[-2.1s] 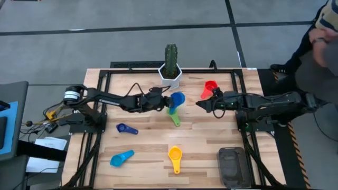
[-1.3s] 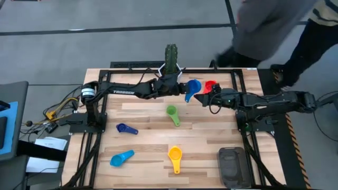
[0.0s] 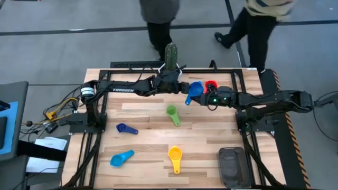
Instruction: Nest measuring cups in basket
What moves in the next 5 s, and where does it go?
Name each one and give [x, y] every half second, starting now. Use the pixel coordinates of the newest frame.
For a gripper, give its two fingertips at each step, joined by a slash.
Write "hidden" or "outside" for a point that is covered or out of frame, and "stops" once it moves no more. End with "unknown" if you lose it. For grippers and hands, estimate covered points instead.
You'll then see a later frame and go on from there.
blue measuring cup: [195, 91] [207, 91] [210, 88] [209, 88] [208, 87] [208, 89] [206, 91] stops
robot's left gripper: [188, 86]/[191, 86] [187, 81]/[190, 83] [187, 81]/[189, 83] [187, 80]/[189, 83] [187, 80]/[189, 83] [186, 79]/[188, 82] [184, 80]/[186, 83] [193, 93]/[193, 94] [196, 93]/[196, 93] [196, 95]/[196, 95] [197, 98]/[197, 98]
robot's right gripper: [190, 97]/[190, 97] [203, 96]/[203, 96] [206, 93]/[206, 93] [204, 93]/[204, 93] [204, 91]/[204, 92] [204, 93]/[205, 95] [208, 90]/[208, 92] [210, 93]/[210, 93] [212, 99]/[212, 100] [213, 100]/[213, 100] [208, 99]/[208, 99]

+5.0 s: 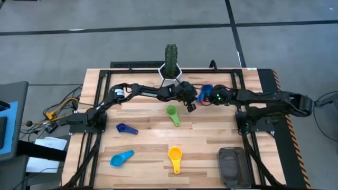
robot's left gripper: [197, 98]/[197, 98] [198, 97]/[198, 97] [199, 96]/[199, 96] [199, 96]/[199, 96] [197, 92]/[197, 92] [198, 94]/[198, 94] [199, 96]/[199, 96] [194, 92]/[194, 92] [190, 90]/[190, 90] [189, 100]/[189, 100] [173, 105]/[173, 105]
robot's right gripper: [208, 99]/[208, 99] [207, 99]/[208, 99] [208, 98]/[208, 98] [207, 97]/[207, 97] [206, 98]/[207, 98] [206, 97]/[206, 97] [206, 97]/[207, 97] [207, 96]/[208, 96] [207, 96]/[208, 96] [204, 103]/[205, 103] [201, 107]/[202, 107]

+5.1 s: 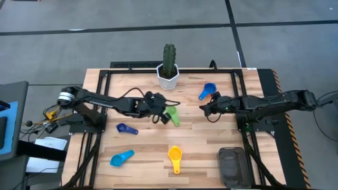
yellow measuring cup: [175, 158] [175, 158] [175, 158] [176, 158] [176, 158] [176, 158] [176, 157] [175, 157] [172, 157] [173, 154] [182, 140]
robot's left gripper: [168, 104]/[168, 104] [157, 115]/[157, 115] [165, 135]/[167, 138] [176, 142]/[177, 147] [174, 142]/[176, 146] [172, 145]/[174, 149] [172, 146]/[174, 150] [171, 147]/[173, 151] [169, 148]/[171, 151] [172, 146]/[172, 146] [184, 131]/[184, 131]
robot's right gripper: [199, 108]/[200, 107] [188, 117]/[189, 116] [191, 123]/[192, 122] [206, 121]/[208, 121] [209, 122]/[210, 121] [209, 121]/[210, 121] [208, 120]/[210, 120] [207, 122]/[212, 119] [207, 122]/[211, 120] [207, 123]/[211, 121] [213, 121]/[216, 119]

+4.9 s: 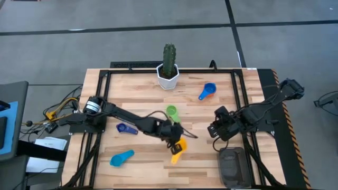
yellow measuring cup: [179, 148] [189, 117] [191, 89] [194, 80] [203, 88] stops
robot's left gripper: [180, 139]/[180, 139] [190, 107]/[190, 107] [192, 77]/[192, 77] [196, 71]/[196, 71] [205, 79]/[205, 79] [210, 84]/[210, 84] [209, 84]/[209, 84] [208, 78]/[208, 78] [207, 80]/[207, 80] stops
robot's right gripper: [211, 124]/[213, 122] [218, 110]/[221, 109] [221, 93]/[224, 92] [221, 86]/[224, 86] [221, 88]/[224, 88] [221, 90]/[224, 90] [220, 90]/[223, 90] [206, 95]/[210, 95] [204, 96]/[206, 96] stops

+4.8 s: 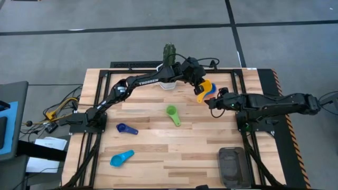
robot's left gripper: [205, 81]/[205, 81] [205, 81]/[205, 81] [206, 82]/[206, 82] [202, 77]/[203, 81] [200, 74]/[201, 80] [198, 69]/[199, 75] stops
robot's right gripper: [204, 101]/[207, 101] [200, 98]/[202, 98] [199, 100]/[199, 100] [200, 100]/[201, 100] [202, 96]/[202, 96] [202, 96]/[202, 96] [202, 95]/[202, 95] [202, 95]/[202, 96] [201, 95]/[202, 96] [200, 97]/[201, 100] [198, 104]/[199, 106]

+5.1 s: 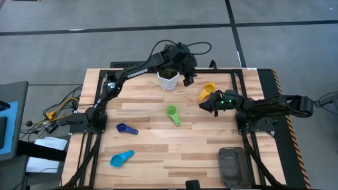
robot's left gripper: [196, 70]/[197, 75] [192, 73]/[193, 78] [197, 93]/[199, 96] [200, 102]/[201, 106] [182, 98]/[184, 102] [161, 98]/[163, 101] [154, 103]/[156, 105] [156, 111]/[159, 111] [171, 117]/[173, 117] [174, 117]/[176, 116] [166, 113]/[169, 113]
robot's right gripper: [198, 105]/[199, 107] [196, 108]/[197, 110] [197, 115]/[197, 115] [199, 117]/[199, 117] [198, 113]/[198, 113] [198, 108]/[198, 108] [198, 107]/[198, 108] [198, 108]/[198, 108] [198, 114]/[198, 114] [199, 118]/[200, 118] [199, 118]/[200, 118]

